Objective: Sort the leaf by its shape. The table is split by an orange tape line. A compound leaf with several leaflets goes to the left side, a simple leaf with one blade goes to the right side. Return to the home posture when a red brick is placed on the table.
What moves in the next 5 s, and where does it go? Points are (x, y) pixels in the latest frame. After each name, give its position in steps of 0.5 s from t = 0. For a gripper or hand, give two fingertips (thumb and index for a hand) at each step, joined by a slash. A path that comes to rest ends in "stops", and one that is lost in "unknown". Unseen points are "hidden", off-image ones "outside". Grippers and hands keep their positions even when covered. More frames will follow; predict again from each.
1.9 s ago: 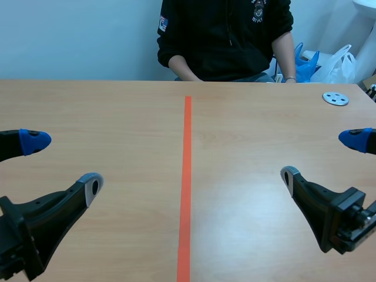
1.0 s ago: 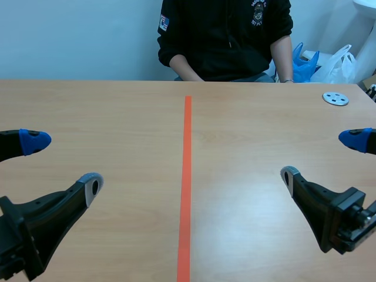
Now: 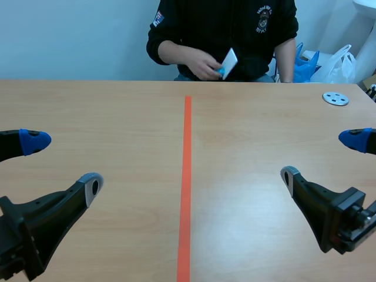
white card with three-lobed leaf on blue brick: (228, 64) (213, 104) (198, 144) (183, 184) (183, 184) (183, 184) (183, 184) (183, 184) (190, 189) (172, 177) (116, 137)
hand on the left: (222, 66)/(220, 75) (221, 67)/(218, 75) (220, 68)/(216, 76) (219, 69)/(214, 76) (252, 77)/(248, 82) outside outside outside outside outside outside
hand on the right: outside outside outside outside (281, 65)/(284, 79) (285, 69)/(288, 80) (290, 75)/(294, 82) outside outside outside outside
robot's left gripper: (44, 140)/(91, 172) (44, 140)/(91, 172) (45, 145)/(91, 177) (58, 144)/(102, 178) (99, 161)/(134, 190) (143, 164)/(173, 193) (174, 165)/(202, 197) (177, 174)/(196, 194) (192, 188)/(194, 190) (198, 188)/(199, 189) (127, 133)/(128, 134)
robot's right gripper: (288, 175)/(340, 142) (288, 175)/(340, 142) (288, 175)/(340, 142) (290, 169)/(341, 139) (308, 155)/(361, 127) stops

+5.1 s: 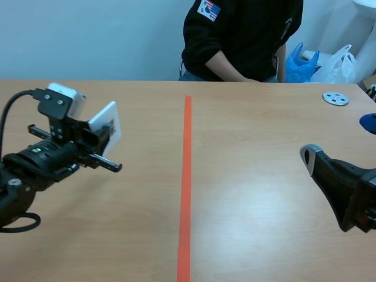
white card with three-lobed leaf on blue brick: (105, 129) (58, 114) (41, 137) (39, 149) (38, 153) (38, 153) (38, 153) (38, 153) (38, 153) (38, 153) hidden
white card with ginkgo leaf on yellow brick: hidden hidden hidden hidden hidden hidden hidden (274, 42) (198, 154) (184, 180) (183, 182)
hand on the left: outside outside outside outside outside outside outside (258, 45)/(274, 63) (206, 152)/(183, 164) (211, 160)/(159, 169) (209, 107)/(185, 114)
robot's left gripper: (108, 126)/(109, 127) (58, 110)/(58, 110) (40, 132)/(41, 132) (31, 146)/(37, 146) (12, 135)/(48, 133) (43, 96)/(82, 110) (91, 138)/(130, 165) (92, 137)/(134, 160) (93, 142)/(134, 167) (92, 138)/(134, 162) (91, 139)/(133, 167)
robot's right gripper: (308, 154)/(361, 126) (308, 154)/(361, 126) (308, 152)/(362, 125) (307, 151)/(359, 125) (307, 151)/(359, 125) (308, 150)/(360, 125) (319, 150)/(372, 122) stops

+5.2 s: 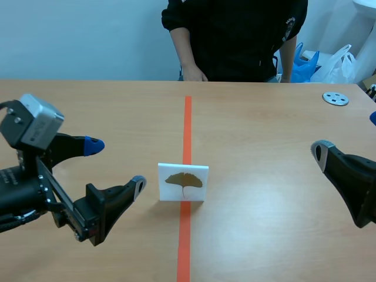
white card with ginkgo leaf on yellow brick: (183, 182) (183, 182) (183, 182) (183, 182) (184, 185) (185, 188) (157, 175) (128, 163) (75, 151) (52, 163) (44, 170)
robot's left gripper: (101, 147)/(139, 176) (132, 152)/(160, 184) (173, 168)/(198, 205) (178, 171)/(202, 208) (178, 169)/(202, 205) (186, 183)/(187, 184) (188, 176)/(189, 176) (150, 151)/(151, 151) (78, 143)/(79, 143) (46, 157)/(47, 157) (42, 164)/(42, 164)
robot's right gripper: (319, 150)/(372, 122) (319, 150)/(372, 122) (320, 149)/(372, 121) (320, 146)/(373, 119) (321, 145)/(373, 118) (321, 145)/(374, 118) (321, 143)/(374, 116) (321, 143)/(374, 116) stops

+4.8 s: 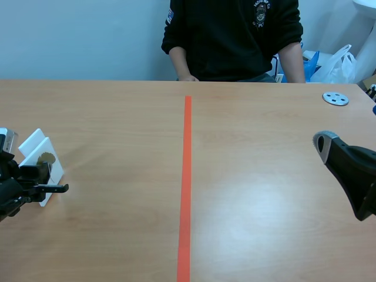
white card with ginkgo leaf on yellow brick: (41, 172) (49, 167) (49, 167) (49, 167) hidden (49, 167) stops
white card with fern leaf on red brick: hidden hidden hidden hidden hidden hidden hidden hidden hidden (210, 100) (182, 160)
hand on the left: outside outside outside (223, 82)/(217, 86) outside outside outside outside outside (212, 105)/(203, 113) (196, 163)/(167, 170)
robot's left gripper: (42, 164)/(43, 164) (30, 159)/(53, 158) (10, 149)/(60, 150) (22, 106)/(77, 118) (47, 132)/(101, 154) (60, 123)/(113, 150) (80, 123)/(134, 148) (80, 123)/(134, 148) (83, 124)/(137, 152) (85, 127)/(138, 155) (85, 127)/(138, 155)
robot's right gripper: (322, 141)/(375, 114) (322, 141)/(375, 116) (322, 139)/(375, 116) (322, 138)/(375, 115) (317, 148)/(367, 122) stops

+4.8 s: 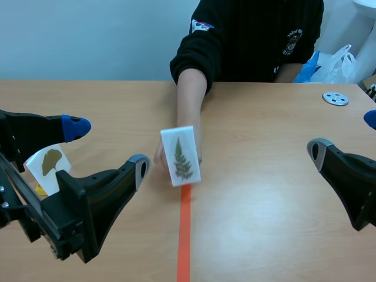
white card with fern leaf on red brick: (181, 156) (183, 166) (184, 176) (186, 184) (186, 184) (186, 184) (186, 184) (186, 186) (182, 188) (222, 172) (293, 142)
robot's right gripper: (315, 149)/(365, 123) (315, 149)/(365, 123) (315, 149)/(365, 123) (315, 150)/(364, 123) (300, 169)/(347, 137) (237, 199)/(273, 166) (172, 195)/(208, 165) (154, 205)/(181, 182) (178, 204)/(183, 200) (194, 156)/(197, 154) (317, 118)/(321, 117)

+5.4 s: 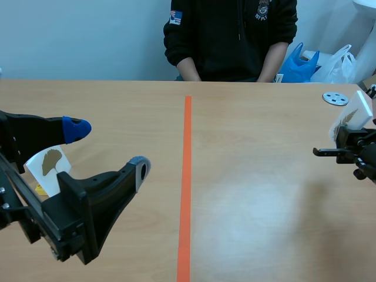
white card with fern leaf on red brick: (351, 119) (357, 128) (352, 143) (351, 146) (351, 146) hidden (351, 146) stops
small white card with branched green leaf: hidden hidden hidden hidden hidden hidden (186, 125) (185, 166) (185, 177) stops
hand on the left: outside outside outside outside outside outside (189, 134)/(170, 142) (192, 162)/(169, 168) (193, 141)/(174, 148) (194, 108)/(181, 114) (194, 80)/(186, 86)
robot's left gripper: (85, 129)/(138, 157) (85, 131)/(138, 162) (85, 131)/(138, 162) (85, 132)/(138, 164) (85, 132)/(138, 165) (79, 130)/(133, 159) (75, 130)/(129, 159) stops
robot's right gripper: (339, 130)/(343, 130) (348, 136)/(351, 137) (347, 143)/(357, 145) (340, 124)/outside (364, 79)/outside (314, 98)/(375, 77) (290, 135)/(345, 107) (291, 129)/(346, 101) (287, 142)/(339, 116) (245, 185)/(283, 159) (197, 183)/(231, 158)

